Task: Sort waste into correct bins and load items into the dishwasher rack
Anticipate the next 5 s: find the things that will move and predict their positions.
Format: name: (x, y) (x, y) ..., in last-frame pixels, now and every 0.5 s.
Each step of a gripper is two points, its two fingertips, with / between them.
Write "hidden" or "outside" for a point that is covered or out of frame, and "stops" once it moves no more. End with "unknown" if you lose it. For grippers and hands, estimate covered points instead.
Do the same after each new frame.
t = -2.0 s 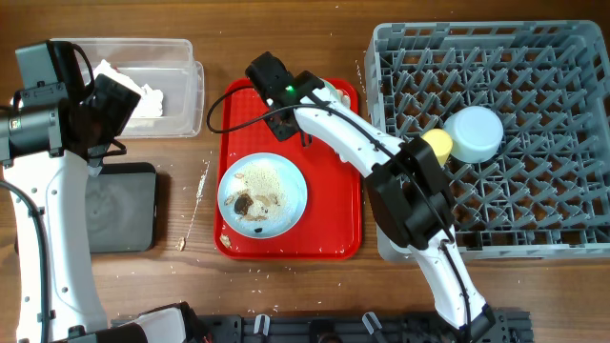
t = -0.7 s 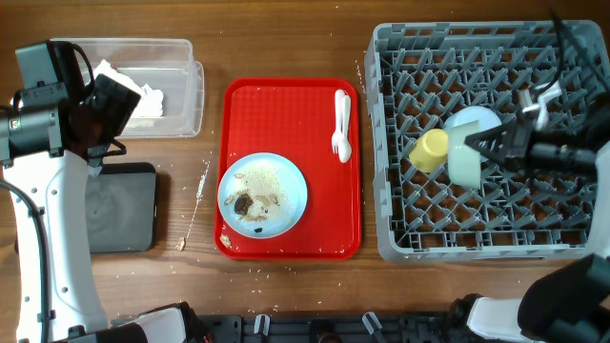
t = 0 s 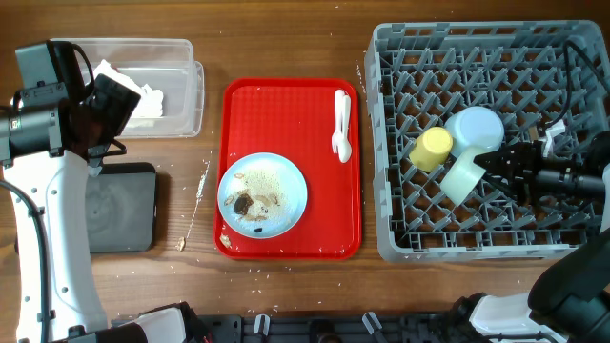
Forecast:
pale green bowl: (464, 176) (484, 206) (483, 210) (483, 210) hidden (483, 210) stops
white plastic fork: (338, 122) (338, 122) (338, 122) (338, 122) (338, 122) (338, 122) (331, 119) (379, 68) (430, 57) (418, 83) hidden
robot's right gripper: (476, 160)/(479, 171) (532, 169)/(543, 182) (501, 182)/(501, 182) (381, 114)/(406, 118) (324, 93)/(347, 94) (326, 115)/(342, 118) (326, 125)/(329, 126) (380, 56)/(383, 57) (433, 46)/(436, 46) (419, 66)/(433, 66) (320, 91)/(337, 93)

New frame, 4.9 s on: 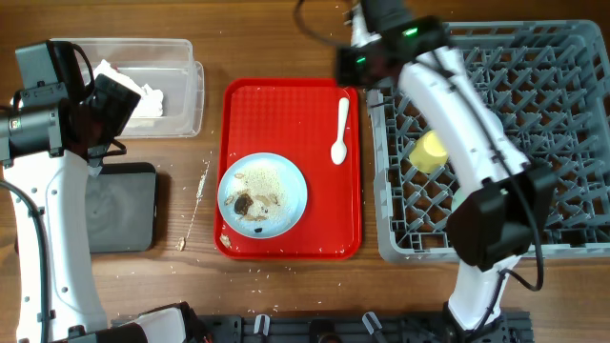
white plastic spoon: (340, 131) (340, 131) (339, 131) (373, 70) (427, 51) (411, 76) stops
robot's left gripper: (98, 149)/(126, 101) (98, 150)/(126, 101) (98, 150)/(126, 101) (98, 150)/(126, 101) (98, 149)/(126, 101) (98, 149)/(126, 101) (98, 150)/(126, 101) (98, 150)/(126, 101) (209, 157)/(250, 124) (295, 185)/(323, 177) (293, 191)/(309, 185)
robot's right gripper: (337, 75)/(352, 76) (329, 123)/(347, 126) (337, 138)/(341, 139) (365, 73)/(368, 73) (425, 48)/(428, 48) (413, 73)/(431, 74) (314, 70)/(357, 68) (444, 39)/(484, 65) stops

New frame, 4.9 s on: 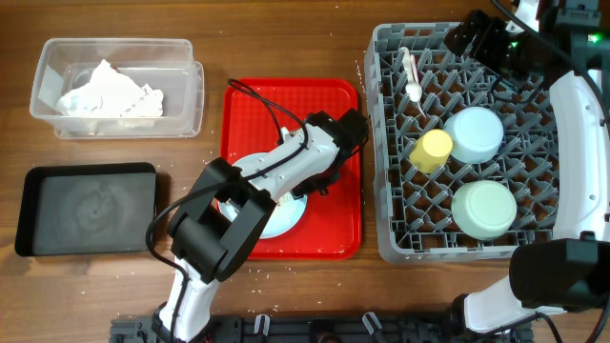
light blue plate: (262, 195) (256, 194) (249, 193) (211, 186) (149, 178) (99, 169) (93, 163) (97, 163) (90, 171) (84, 177) (87, 176)
robot's left gripper: (292, 192)/(310, 185) (298, 189)/(298, 189) (294, 182)/(294, 182) (256, 173)/(256, 173) (180, 133)/(180, 133) (111, 122)/(111, 122) (89, 117)/(89, 116) (86, 122)/(86, 122) (84, 134)/(84, 134) (57, 151)/(57, 151) (66, 154)/(66, 154)

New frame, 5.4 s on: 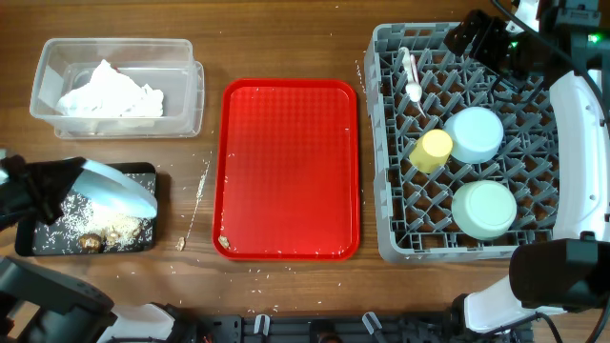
light blue plate: (109, 188) (168, 175) (225, 163) (267, 166) (280, 176) (279, 177) (278, 177) (274, 166) (345, 87) (384, 62) (410, 54)
robot's left gripper: (83, 160)/(83, 160) (113, 150)/(113, 150) (235, 135)/(235, 135) (306, 149)/(306, 149) (302, 162)/(318, 157) (173, 157)/(213, 121) (100, 199)/(126, 150) stops
robot's right gripper: (447, 39)/(487, 65) (447, 39)/(487, 66) (447, 39)/(487, 66) (447, 39)/(487, 65) (447, 39)/(487, 65) (384, 54)/(425, 74) (295, 147)/(329, 145) (316, 167)/(318, 167) (380, 99)/(380, 99) (466, 67)/(466, 67) (453, 73)/(453, 73)

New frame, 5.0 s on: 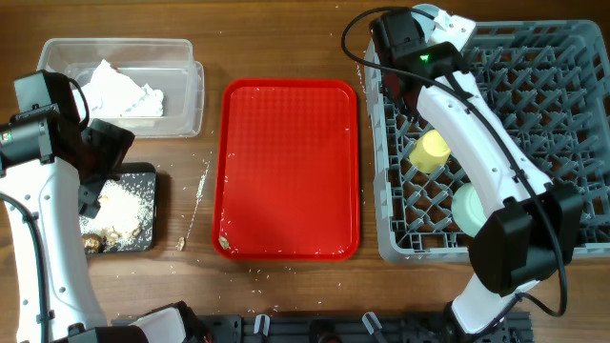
robot's right gripper: (453, 73)/(453, 73) (411, 63)/(453, 78) (461, 126)/(518, 146) (505, 175)/(531, 219) (478, 163)/(530, 183) (385, 169)/(440, 126) (370, 215)/(410, 176) (423, 176)/(479, 162) (431, 177)/(484, 171) stops

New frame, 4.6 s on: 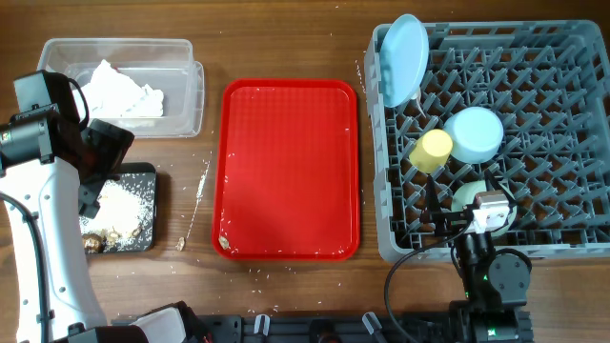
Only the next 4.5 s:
robot's left gripper: (97, 200)/(122, 151) (97, 201)/(126, 152) (137, 204)/(184, 182) (151, 186)/(201, 178) (162, 188)/(210, 182) (165, 198)/(214, 200) (160, 185)/(210, 186) stops

